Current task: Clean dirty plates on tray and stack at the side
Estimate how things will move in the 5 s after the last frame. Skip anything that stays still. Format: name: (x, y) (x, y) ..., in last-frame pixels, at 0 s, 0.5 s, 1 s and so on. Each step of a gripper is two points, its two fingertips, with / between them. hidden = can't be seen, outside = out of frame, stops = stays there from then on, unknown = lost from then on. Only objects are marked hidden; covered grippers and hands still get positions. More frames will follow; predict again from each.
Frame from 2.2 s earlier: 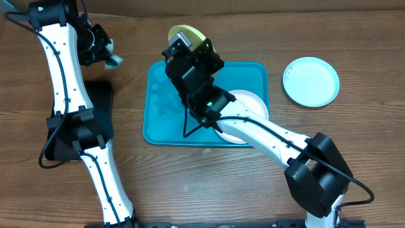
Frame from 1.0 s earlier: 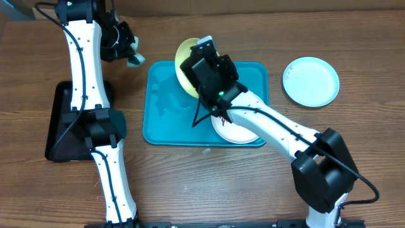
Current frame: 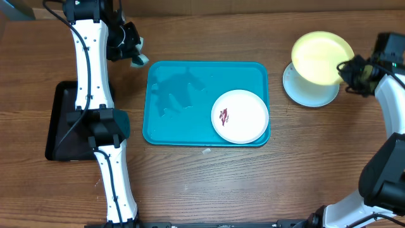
yellow plate: (323, 58) (314, 75) (310, 82) stops
white plate: (240, 117) (240, 117) (240, 117) (240, 117) (240, 117) (239, 117) (232, 117) (219, 117) (215, 114) (216, 109) (216, 105)
robot's right gripper: (346, 75)/(346, 75) (334, 78)/(341, 86) (268, 88)/(275, 92) (250, 91)/(268, 87) (249, 102)/(264, 96) (248, 109)/(263, 103) (241, 105)/(253, 105) (244, 100)/(256, 102) (236, 119)/(248, 122) (241, 116)/(251, 121) (242, 116)/(244, 117)

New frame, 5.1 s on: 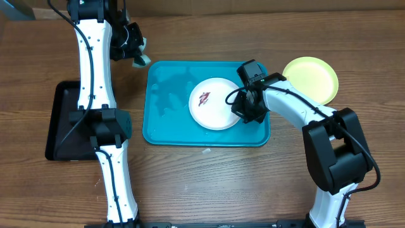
white plate: (216, 104) (207, 100) (204, 97) (202, 98) (194, 108) (194, 110) (194, 110) (194, 110) (195, 110) (196, 108) (196, 106)
green sponge: (141, 53) (104, 52) (71, 90) (81, 110) (87, 113) (86, 112) (83, 113) stops
robot's left gripper: (139, 55)/(140, 55) (101, 53)/(101, 53) (75, 95)/(75, 95) (82, 113)/(82, 113) (87, 115)/(87, 115) (84, 122)/(95, 113) (76, 116)/(83, 112) (78, 116)/(82, 114) (68, 123)/(92, 108) (73, 123)/(91, 111) (77, 120)/(90, 112)
robot's right gripper: (241, 116)/(241, 116) (232, 106)/(232, 106) (231, 104)/(231, 104) (230, 101)/(230, 102) (218, 106)/(218, 106) (220, 105)/(221, 105) (221, 105)/(221, 105) (221, 106)/(221, 106) (221, 106)/(221, 106) (223, 102)/(223, 102) (224, 98)/(224, 98)

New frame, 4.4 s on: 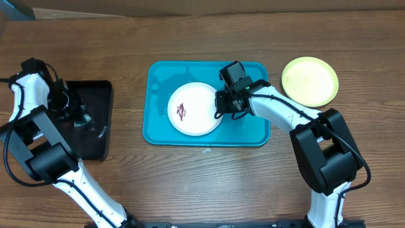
white plate: (196, 109) (196, 106) (196, 103) stops
robot's left gripper: (77, 119)/(85, 114) (73, 123)/(94, 109) (77, 121)/(92, 110) (81, 112)/(84, 110) (74, 124)/(97, 108) (82, 121)/(91, 115) (75, 112)/(86, 104) (73, 122)/(96, 106) (82, 118)/(89, 113) (77, 110)/(85, 104) (73, 118)/(92, 104)
robot's right gripper: (223, 105)/(223, 105) (225, 95)/(225, 95) (223, 99)/(223, 99) stops

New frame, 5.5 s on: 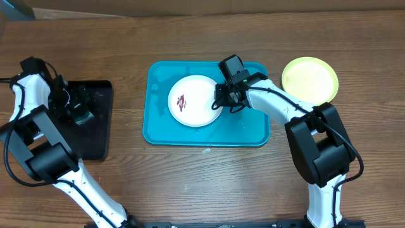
green sponge: (80, 111) (82, 111) (77, 104) (78, 104) (71, 92) (61, 81) (78, 109) (59, 86) (56, 89) (48, 83) (67, 91)
robot's left gripper: (71, 119)/(94, 103) (81, 111)/(82, 110) (77, 104)/(77, 104) (81, 109)/(82, 109) (81, 105)/(81, 105) (52, 74)/(52, 74) (71, 98)/(71, 97) (74, 104)/(74, 103) (53, 84)/(53, 84) (52, 86)/(52, 86) (78, 107)/(78, 107)

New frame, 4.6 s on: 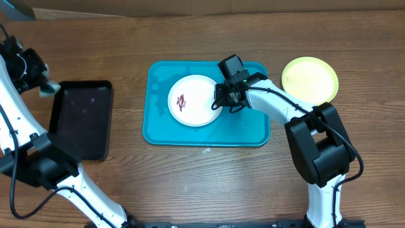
green sponge: (47, 82) (72, 94) (127, 48) (185, 79) (196, 97) (186, 95) (175, 87) (190, 95) (173, 103) (185, 94) (188, 96)
robot's left gripper: (46, 81)/(46, 81) (73, 95)/(73, 95) (130, 50)/(130, 50) (198, 89)/(198, 89) (196, 100)/(196, 100) (178, 99)/(178, 99) (174, 79)/(174, 79) (195, 99)/(195, 99) (166, 102)/(167, 102) (185, 84)/(185, 84) (198, 103)/(198, 103)

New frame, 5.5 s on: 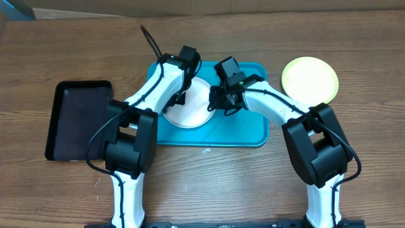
white plate: (189, 102) (203, 83) (217, 64) (230, 44) (239, 47) (275, 49) (315, 58) (310, 77) (309, 81) stops
green sponge: (172, 101) (169, 92) (166, 84) (163, 75) (163, 75) (163, 75) (163, 75) (163, 74) (127, 84) (76, 101) (85, 117)
robot's left gripper: (157, 99)/(157, 99) (158, 70)/(159, 70) (163, 72)/(163, 72) (163, 72)/(163, 72) (163, 73)/(163, 73) (163, 73)/(163, 73) (163, 73)/(163, 73) (163, 72)/(163, 72) (122, 83)/(122, 83) (76, 101)/(76, 101) (80, 118)/(89, 112)
robot's right gripper: (217, 102)/(217, 102) (231, 81)/(231, 81) (258, 43)/(258, 43) (244, 34)/(244, 34) (238, 48)/(238, 48) (318, 54)/(318, 54) (342, 79)/(342, 79) (320, 77)/(328, 84) (231, 73)/(256, 78) (207, 77)/(233, 77) (208, 78)/(234, 78)

